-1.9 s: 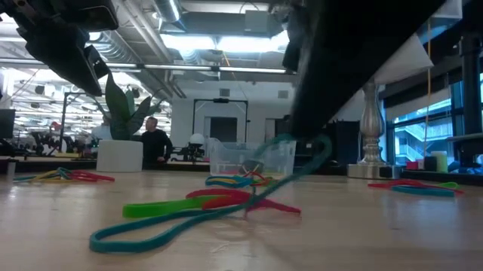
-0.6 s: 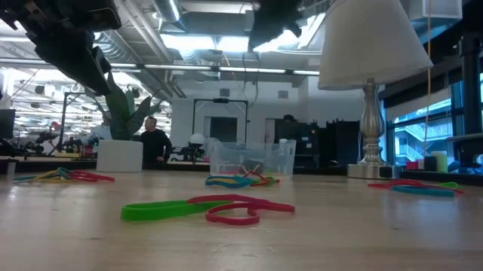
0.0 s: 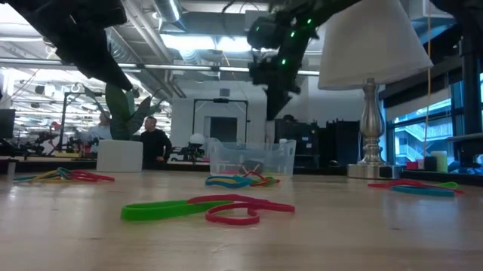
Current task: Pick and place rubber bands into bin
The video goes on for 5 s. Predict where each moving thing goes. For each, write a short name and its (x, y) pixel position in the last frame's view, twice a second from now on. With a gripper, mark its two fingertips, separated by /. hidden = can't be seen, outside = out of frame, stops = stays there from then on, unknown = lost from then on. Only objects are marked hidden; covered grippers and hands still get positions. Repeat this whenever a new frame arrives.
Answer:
teal rubber band: (269, 140) (266, 153) (257, 163) stops
yellow rubber band: (229, 180) (229, 180) (229, 180) (229, 180) (229, 180) (229, 180) (229, 180) (229, 180) (229, 180) (229, 180) (234, 161)
blue rubber band: (229, 181) (229, 181) (229, 181) (229, 181) (229, 181) (229, 181) (229, 181) (229, 181) (229, 181) (229, 181) (216, 178)
robot's left gripper: (131, 89)/(131, 89) (137, 84)/(137, 84) (142, 77)/(142, 76) (142, 78)/(142, 75) (139, 78)/(136, 71) (187, 66)/(187, 62) (226, 118)/(230, 116) (219, 173)/(222, 173) (223, 181)/(227, 182) (223, 185)/(223, 186) (230, 135)/(230, 135)
robot's right gripper: (268, 122)/(268, 122) (266, 135)/(267, 135) (257, 100)/(259, 101) (249, 62)/(249, 62) (294, 77)/(294, 78) (378, 74)/(378, 74) (418, 78)/(418, 78) (430, 81)/(430, 81) (430, 81)/(430, 81) (430, 78)/(430, 79) (431, 82)/(430, 83)

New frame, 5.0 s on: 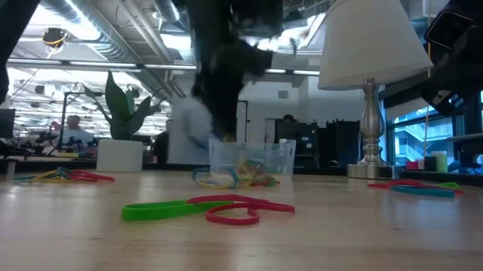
yellow rubber band: (234, 161) (235, 108) (224, 77) (239, 79) (231, 115) (231, 136) (234, 152) (235, 166) stops
blue rubber band: (216, 178) (205, 185) stops
robot's left gripper: (230, 135)/(230, 135) (227, 69)/(227, 69) (224, 40)/(224, 39) (243, 41)/(243, 41) (236, 80)/(236, 80) (233, 142)/(233, 142) (225, 149)/(227, 150) (248, 112)/(251, 111) (252, 101)/(252, 101) (183, 94)/(183, 94) (135, 111)/(135, 110)
robot's right gripper: (431, 82)/(430, 83) (431, 84)/(430, 84) (431, 85)/(431, 85) (411, 87)/(411, 87) (390, 86)/(390, 86) (380, 89)/(380, 89) (379, 89)/(379, 90) (379, 90)/(379, 90) (383, 92)/(383, 92) (380, 76)/(380, 76) (359, 41)/(359, 41)

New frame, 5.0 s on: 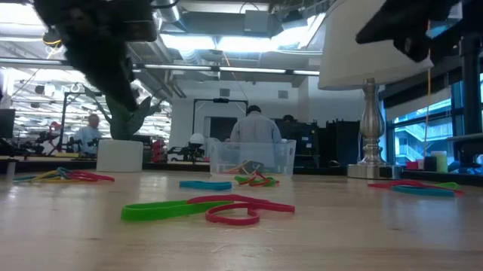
robot's left gripper: (135, 111)/(135, 110) (126, 96)/(126, 96) (119, 94)/(119, 94) (114, 93)/(113, 92) (114, 93)/(113, 92) (114, 93)/(113, 93) (124, 94)/(124, 94) (138, 97)/(138, 97) (140, 104)/(140, 104) (139, 104)/(139, 104) (135, 104)/(135, 104)
robot's right gripper: (359, 41)/(359, 41) outside outside outside outside outside (411, 49)/(412, 49) (243, 62)/(243, 62) (229, 116)/(229, 116) (230, 150)/(231, 151) (226, 149)/(233, 151)

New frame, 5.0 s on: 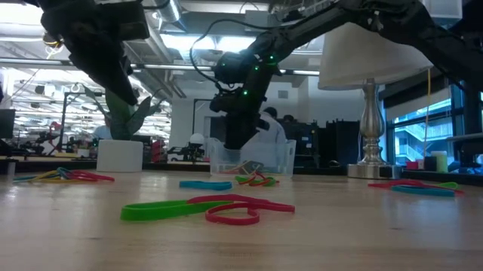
yellow rubber band: (57, 177) (57, 177) (57, 177) (57, 177) (57, 177) (57, 177) (57, 177) (57, 177) (57, 177) (67, 173) (92, 159)
teal rubber band: (45, 175) (45, 175) (45, 175) (45, 175) (45, 175) (45, 175) (45, 175) (45, 175) (45, 175) (48, 174) (58, 170)
robot's left gripper: (135, 104)/(135, 104) (121, 106)/(121, 106) (113, 105)/(113, 105) (120, 104)/(120, 104) (134, 107)/(134, 104) (110, 131)/(112, 130) (93, 153)/(94, 154) (98, 154)/(99, 155) (101, 173)/(98, 175) (96, 173)/(96, 173) (117, 137)/(117, 137)
robot's right gripper: (226, 149)/(233, 151) (226, 132)/(233, 135) (235, 84)/(235, 85) (364, 86)/(364, 87) (422, 102)/(422, 102) (440, 98)/(440, 98) (443, 96)/(443, 97) (444, 96)/(443, 96) (442, 92)/(441, 93) stops

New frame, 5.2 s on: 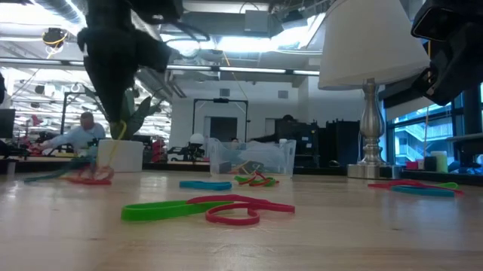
yellow rubber band: (106, 151) (103, 117) (142, 87) (210, 80) (243, 117) (261, 156) (259, 162) (255, 166) stops
robot's left gripper: (115, 124)/(115, 124) (105, 82)/(105, 82) (144, 52)/(144, 52) (224, 36)/(224, 36) (266, 95)/(266, 96) (271, 146)/(271, 147) (263, 118)/(266, 119) (213, 80)/(215, 80) (118, 74)/(123, 73) (51, 62)/(63, 58) (81, 53)/(82, 49)
robot's right gripper: (441, 91)/(440, 91) (441, 90)/(441, 91) (441, 90)/(440, 90) (416, 92)/(416, 93) (403, 92)/(403, 93) (404, 93)/(403, 94) (404, 93)/(404, 94) (404, 94)/(404, 94) (404, 94)/(404, 94) (404, 94)/(404, 94) (393, 74)/(393, 74)

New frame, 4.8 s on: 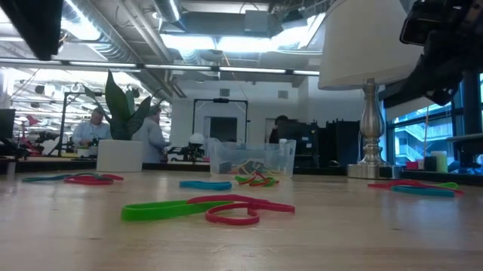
looped red rubber band: (240, 209) (240, 209) (240, 209) (240, 209) (241, 207) (244, 204) (258, 137) (257, 72) (235, 97) (242, 140) (255, 155)
robot's left gripper: (46, 61)/(51, 56) (81, 37)/(79, 32) (28, 71)/(17, 63) (42, 80)/(29, 75) (34, 80)/(20, 74) (33, 80)/(19, 74) (61, 78)/(51, 73) (92, 91)/(88, 87) (137, 88)/(137, 85) (143, 88)/(145, 84) (144, 87)/(147, 83)
robot's right gripper: (402, 90)/(402, 90) (366, 60)/(366, 60) (300, 41)/(299, 43) (284, 111)/(278, 120) (257, 185)/(246, 178) (276, 230)/(266, 220) (294, 126)/(294, 127) (256, 58)/(256, 58) (232, 83)/(232, 83) (248, 141)/(248, 141) (253, 147)/(253, 147)

